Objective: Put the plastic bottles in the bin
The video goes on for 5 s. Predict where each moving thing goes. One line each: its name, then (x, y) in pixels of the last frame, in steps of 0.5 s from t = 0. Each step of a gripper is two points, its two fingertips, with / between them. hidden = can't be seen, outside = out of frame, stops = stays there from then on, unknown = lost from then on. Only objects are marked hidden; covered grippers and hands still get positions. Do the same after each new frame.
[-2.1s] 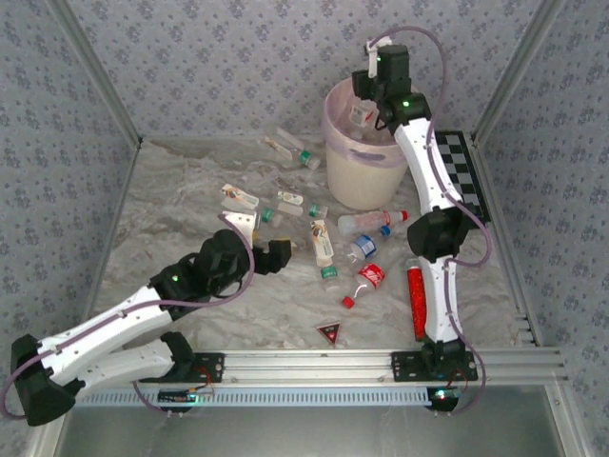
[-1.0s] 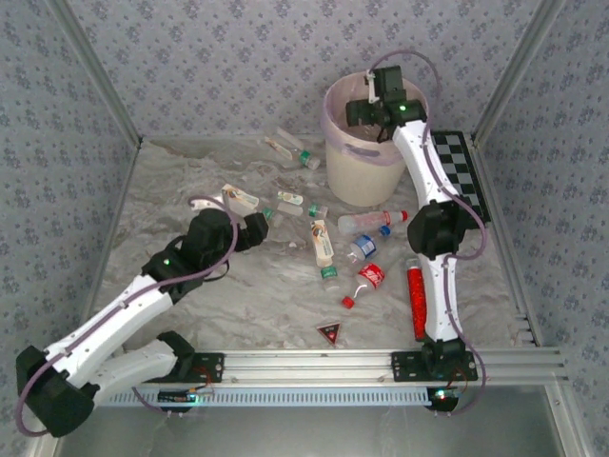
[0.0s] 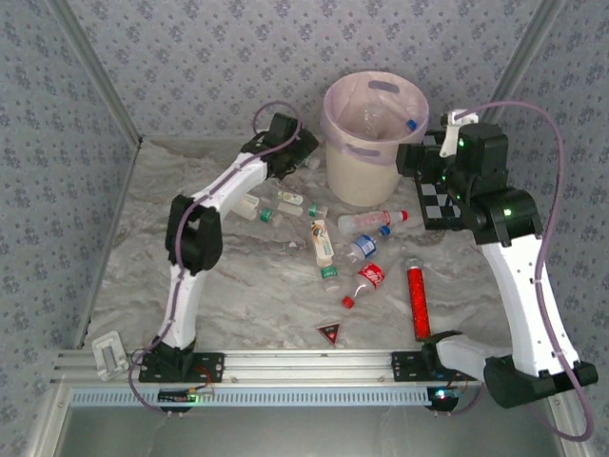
clear bottle with green neck band: (290, 149) (290, 149) (290, 149) (290, 149) (275, 141) (262, 154) (278, 196) (289, 203) (305, 206) (314, 190) (347, 145)
robot's left gripper: (287, 166)/(309, 145) (296, 172)/(313, 151) (300, 172)/(311, 152) (303, 166)/(308, 154) (294, 166)/(299, 158) (262, 170)/(271, 166) (274, 230)/(283, 234) (289, 233)/(297, 238) (303, 237)/(310, 243) (298, 226)/(315, 239) (266, 223)/(294, 230)
robot's right gripper: (407, 148)/(450, 150) (413, 151)/(456, 155) (418, 151)/(461, 156) (420, 151)/(464, 156) (408, 156)/(450, 160) (362, 165)/(390, 160) (292, 182)/(317, 177) (290, 188)/(311, 175) (294, 186)/(310, 176) (304, 173)/(318, 165) (357, 92)/(379, 85)

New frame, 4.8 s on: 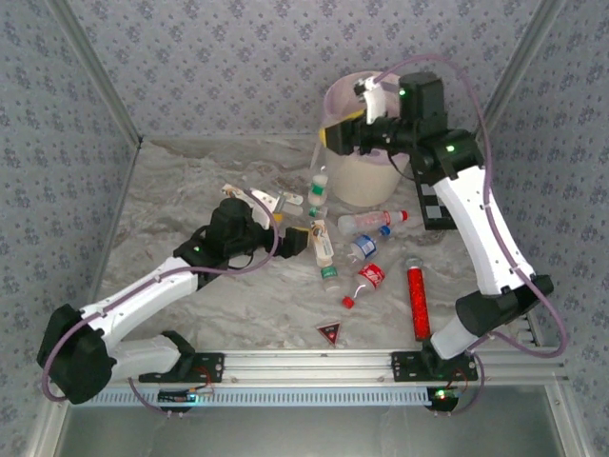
clear bottle with green neck band: (321, 169) (386, 108) (392, 124) hidden hidden (380, 123) stops
green-banded bottle with picture label: (249, 204) (249, 204) (249, 204) (249, 204) (249, 204) (249, 204) (249, 204) (248, 203) (246, 202) (252, 199) (275, 199)
robot's left gripper: (282, 217)/(308, 231) (249, 231)/(279, 232) (229, 246)/(260, 241) (227, 249)/(256, 242) (230, 245)/(256, 234) (229, 241)/(251, 224) (255, 227)/(274, 206) (264, 226)/(277, 211) (268, 224)/(276, 215) (256, 220)/(265, 213) (277, 229)/(287, 231)
robot's right gripper: (324, 132)/(341, 123) (398, 59)/(426, 57) (378, 101)/(402, 99) (368, 122)/(389, 122) (358, 122)/(391, 123) (382, 117)/(417, 119) (399, 165)/(435, 171) (411, 183)/(447, 191) (422, 191)/(456, 204) (387, 193)/(418, 194) (339, 171)/(364, 165)

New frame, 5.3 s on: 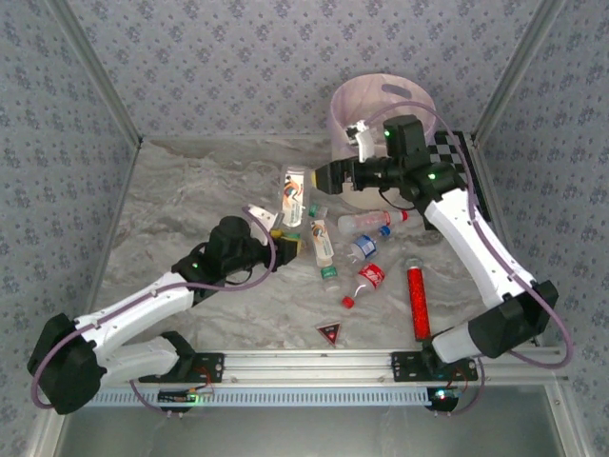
cream bin with pink liner: (380, 141) (380, 141) (380, 141) (380, 141) (380, 141) (380, 141) (371, 146) (369, 147) (364, 145) (359, 144) (359, 144)
clear bottle with white label: (377, 129) hidden (377, 129) (377, 129) (376, 129) (375, 129) (364, 135) (360, 137) (358, 136) hidden (351, 133)
clear bottle with green neck band: (380, 122) hidden (380, 122) (380, 122) (378, 122) (376, 122) (369, 128) hidden hidden (348, 117) (346, 118)
green-banded bottle with picture label: (293, 206) (305, 219) (322, 191) (405, 100) (411, 97) (398, 116) (383, 131) (373, 134) (368, 132) (364, 127) (364, 124)
robot's left gripper: (289, 236)/(299, 241) (301, 244)/(308, 251) (291, 233)/(313, 251) (279, 232)/(306, 245) (262, 237)/(290, 241) (251, 236)/(279, 234) (249, 238)/(276, 235) (248, 238)/(275, 235) (248, 241)/(275, 237) (252, 245)/(280, 241) (260, 235)/(285, 218)
robot's right gripper: (313, 177)/(337, 170) (304, 190)/(315, 184) (325, 164)/(334, 159) (424, 67)/(449, 65) (412, 73)/(435, 72) (395, 91)/(415, 90) (359, 112)/(378, 110) (343, 121)/(362, 118) (338, 127)/(357, 125) (356, 111)/(392, 107) (400, 155)/(438, 159)

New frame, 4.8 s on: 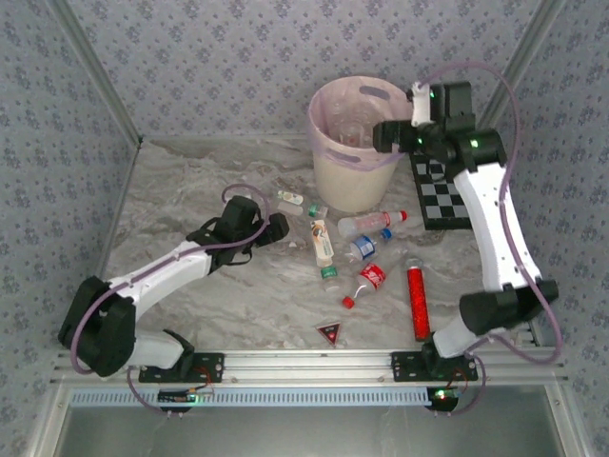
Coca-Cola bottle: (374, 276) (374, 276) (374, 276) (373, 276) (367, 270) (351, 244) (331, 229) (321, 223) (324, 221) (334, 186) (347, 163)
robot's left gripper: (253, 235)/(282, 224) (282, 233)/(306, 214) (286, 241)/(312, 224) (277, 246)/(306, 235) (268, 230)/(298, 224) (283, 230)/(309, 235) (309, 236)/(330, 248) (316, 235)/(328, 243) (315, 238)/(326, 250) (309, 227)/(330, 250) (289, 224)/(316, 243)
robot's right gripper: (380, 134)/(419, 132) (409, 192)/(445, 202) (394, 252)/(419, 263) (376, 256)/(396, 265) (373, 253)/(386, 258) (350, 220)/(360, 222) (324, 205)/(333, 204) (320, 200)/(348, 195) (320, 187)/(345, 186) (332, 175)/(348, 174) (397, 70)/(423, 67)

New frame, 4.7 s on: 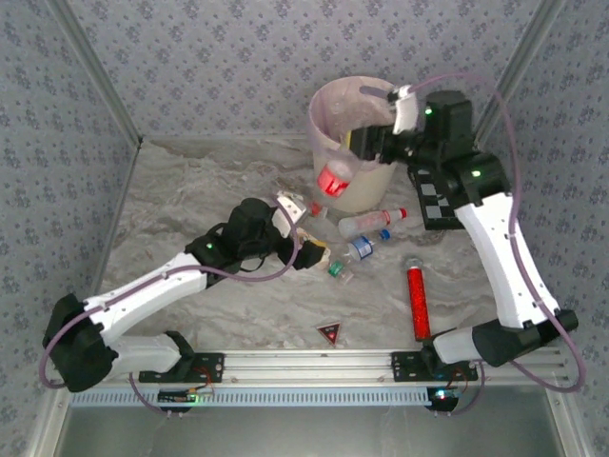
Coca-Cola bottle: (338, 172) (353, 156) (369, 140) (381, 129) (378, 139) (381, 137) stops
robot's left gripper: (300, 222)/(324, 245) (287, 225)/(315, 243) (280, 226)/(310, 241) (276, 224)/(307, 236) (272, 225)/(303, 235) (272, 230)/(303, 238) (272, 229)/(303, 234) (273, 254)/(303, 249) (291, 267)/(318, 254) (310, 274)/(337, 257) (314, 274)/(335, 258)
robot's right gripper: (350, 136)/(368, 133) (400, 53)/(426, 50) (388, 78)/(409, 76) (375, 100)/(394, 98) (371, 118)/(390, 115) (370, 106)/(408, 102) (368, 89)/(386, 89) (349, 107)/(361, 107) (347, 114)/(383, 112) (386, 160)/(423, 165) (400, 187)/(437, 194)

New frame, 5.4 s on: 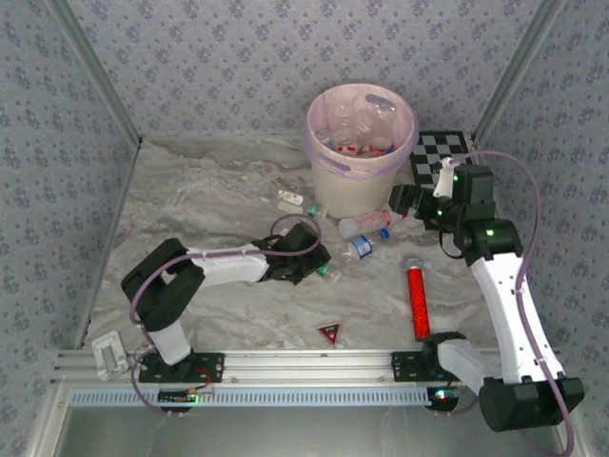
green-banded bottle with picture label: (307, 256) (287, 239) (297, 220) (324, 183) (351, 146) (374, 118) (383, 125) (367, 136) (369, 142) (380, 142) (377, 145)
Coca-Cola bottle: (382, 133) (382, 133) (382, 133) (382, 133) (382, 133) (382, 134) (382, 135) (382, 140) (389, 144) stops
robot's left gripper: (307, 271)/(324, 258) (287, 248)/(304, 242) (294, 238)/(307, 249) (305, 238)/(315, 253) (298, 226)/(319, 252) (269, 225)/(300, 238) (253, 228)/(284, 231) (246, 233)/(277, 230) (244, 236)/(275, 231) (246, 239)/(276, 235) (243, 242)/(273, 236)
robot's right gripper: (395, 193)/(429, 200) (369, 186)/(391, 187) (315, 191)/(332, 185) (303, 205)/(317, 197) (322, 175)/(332, 169) (395, 83)/(414, 82) (392, 105)/(410, 106) (366, 121)/(382, 124) (361, 120)/(396, 125) (389, 109)/(407, 111) (373, 126)/(391, 128)

